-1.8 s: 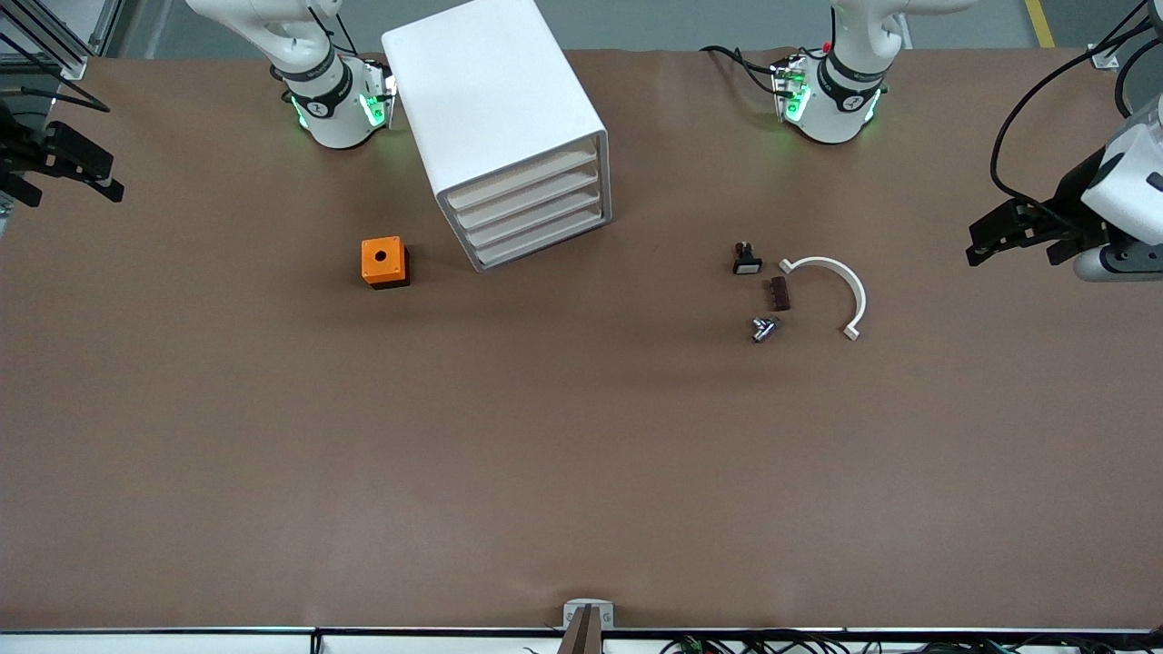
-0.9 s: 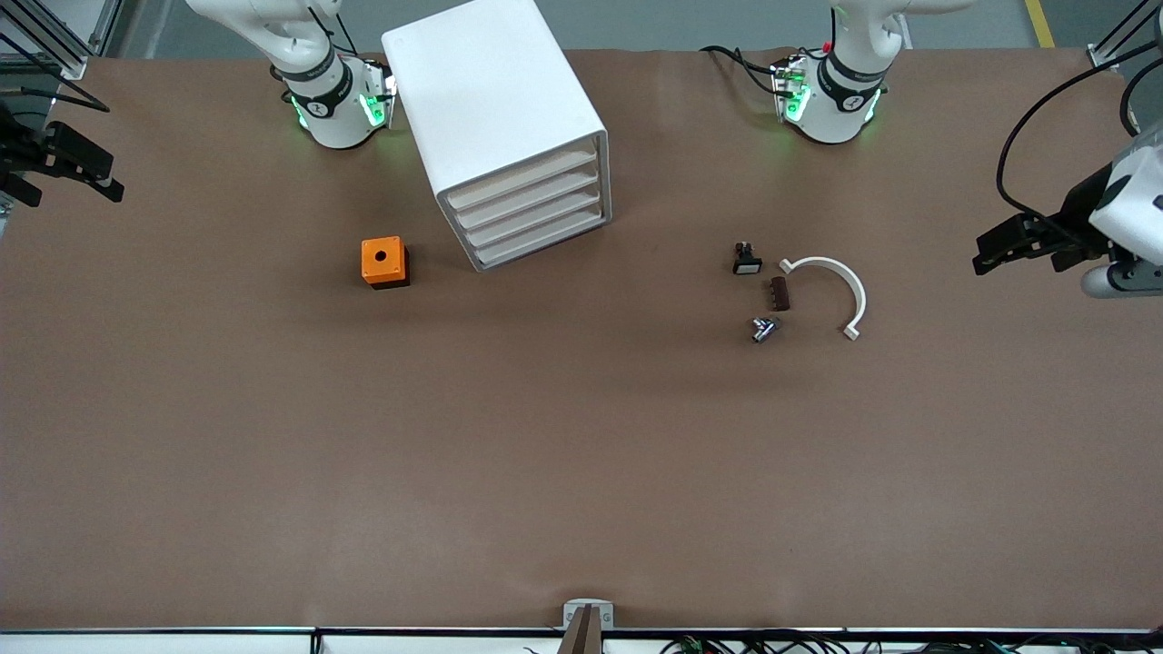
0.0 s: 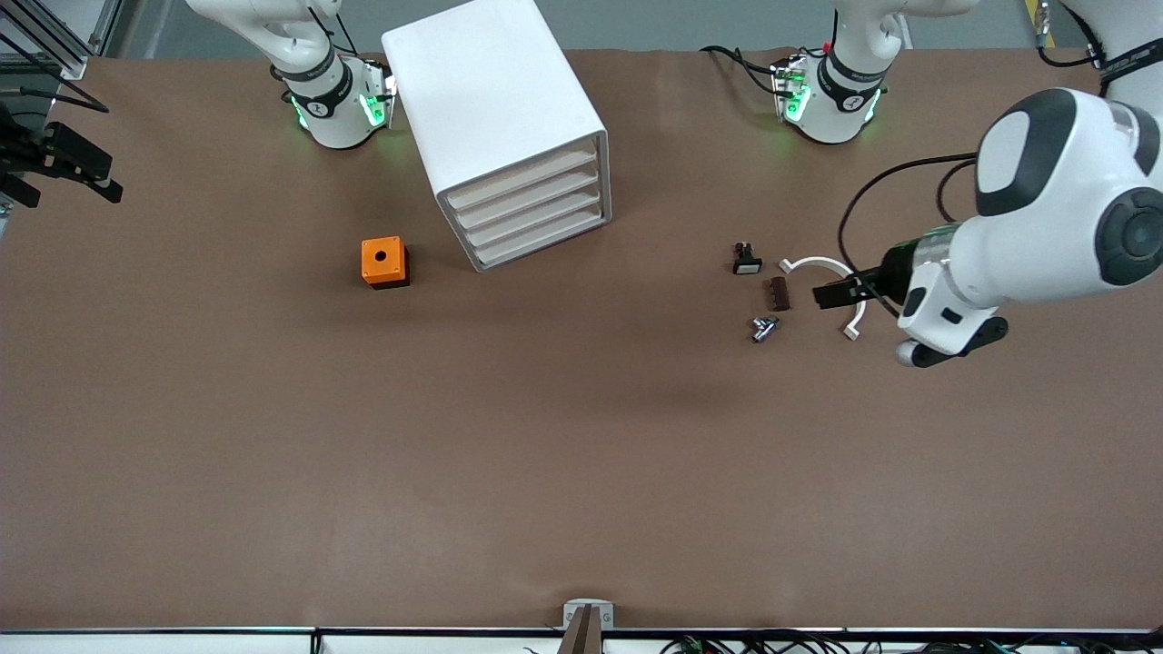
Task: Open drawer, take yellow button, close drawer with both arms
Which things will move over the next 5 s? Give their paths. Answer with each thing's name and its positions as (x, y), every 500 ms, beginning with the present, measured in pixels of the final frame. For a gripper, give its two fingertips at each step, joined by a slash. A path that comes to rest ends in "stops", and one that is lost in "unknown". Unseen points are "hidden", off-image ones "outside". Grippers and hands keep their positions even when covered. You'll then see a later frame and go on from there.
white cabinet drawer: (500, 120) (500, 120) (500, 120) (500, 120) (500, 120) (500, 120) (500, 120) (500, 120) (501, 123) (508, 137) (520, 164)
robot's left gripper: (814, 296)/(868, 275) (697, 293)/(729, 242) (632, 255)/(644, 202) (609, 229)/(611, 188) (590, 201)/(591, 178) (577, 181)/(578, 159) (566, 161)/(566, 146) (564, 152)/(564, 146) (564, 152)/(564, 147) (574, 173)/(574, 169) (591, 202)/(591, 197)
robot's right gripper: (40, 201)/(117, 196) (39, 201)/(116, 197) (34, 200)/(112, 197) (32, 200)/(110, 197) (33, 200)/(111, 197) (31, 199)/(109, 197) (49, 226)/(125, 224) (90, 284)/(156, 284) (217, 265)/(273, 290) (388, 218)/(434, 258) (473, 180)/(513, 223)

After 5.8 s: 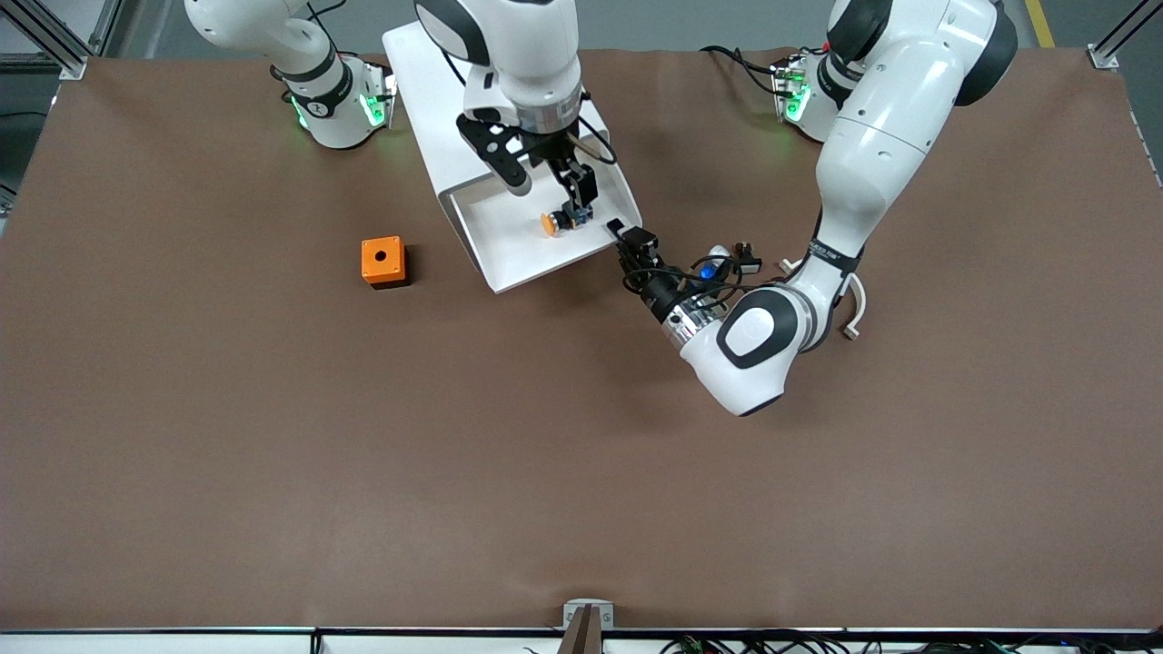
white cabinet drawer: (540, 207) (540, 207) (540, 207) (540, 207) (540, 207) (540, 207) (540, 207) (540, 207) (539, 206) (530, 190) (521, 169)
yellow push button with black body: (565, 220) (565, 220) (565, 220) (562, 226) (548, 243) (401, 342) (302, 384) (277, 423) (284, 440) stops
robot's left gripper: (610, 227)/(610, 221) (616, 252)/(622, 225) (620, 280)/(646, 235) (634, 305)/(671, 263) (628, 341)/(669, 303) (615, 355)/(660, 323) (584, 337)/(633, 312) (561, 312)/(610, 288) (542, 287)/(592, 265) (528, 266)/(578, 248) (519, 251)/(569, 234)
robot's right gripper: (538, 163)/(576, 203) (549, 200)/(584, 240) (555, 202)/(589, 241) (563, 205)/(581, 227) (546, 231)/(562, 248) (409, 318)/(432, 331) (299, 363)/(324, 369) (272, 405)/(295, 406) (278, 424)/(300, 424) (269, 424)/(290, 425) (251, 422)/(298, 424)

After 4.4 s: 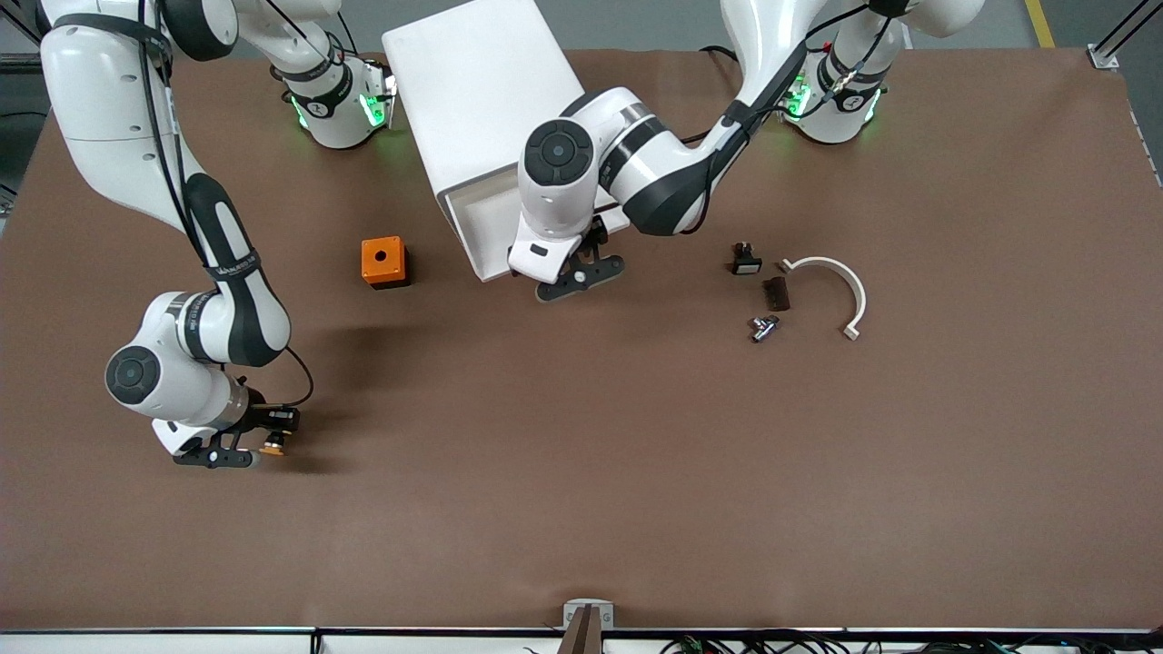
white cabinet drawer: (532, 194) (523, 174) (514, 154) (506, 135) (501, 123) stops
robot's left gripper: (532, 272)/(582, 253) (521, 255)/(571, 238) (510, 234)/(559, 218) (499, 213)/(548, 197) (494, 203)/(542, 185) (495, 207)/(543, 189) (539, 272)/(584, 244) (591, 313)/(633, 278) (620, 328)/(664, 293) (741, 319)/(794, 298) (882, 291)/(945, 283)
robot's right gripper: (271, 424)/(291, 425) (256, 424)/(297, 426) (223, 392)/(275, 392) (157, 318)/(217, 319) (94, 270)/(164, 273) (73, 258)/(144, 262) (65, 212)/(137, 219) (74, 193)/(146, 199) (58, 189)/(131, 193) (49, 196)/(126, 196) (47, 200)/(124, 199)

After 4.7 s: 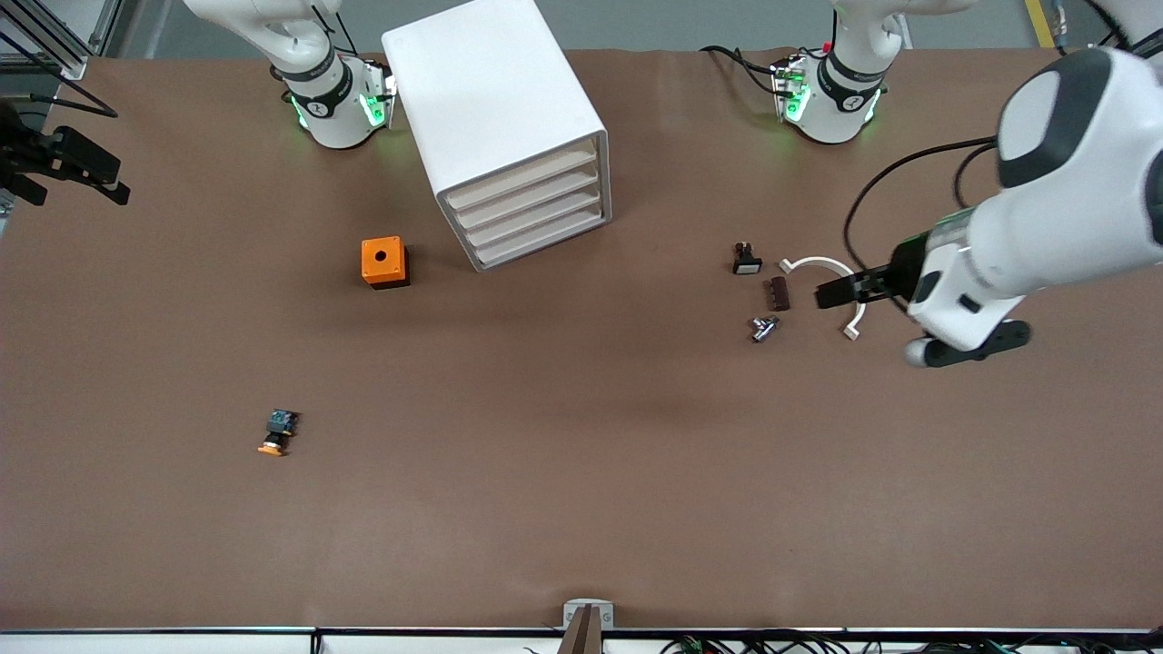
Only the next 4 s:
robot's left gripper: (819, 301)/(878, 287) (912, 278)/(977, 271) (941, 267)/(1006, 261) (934, 253)/(997, 248) (951, 252)/(1015, 247) (997, 254)/(1066, 249) (1016, 292)/(1091, 287) (1008, 281)/(1082, 277) (998, 273)/(1072, 269)

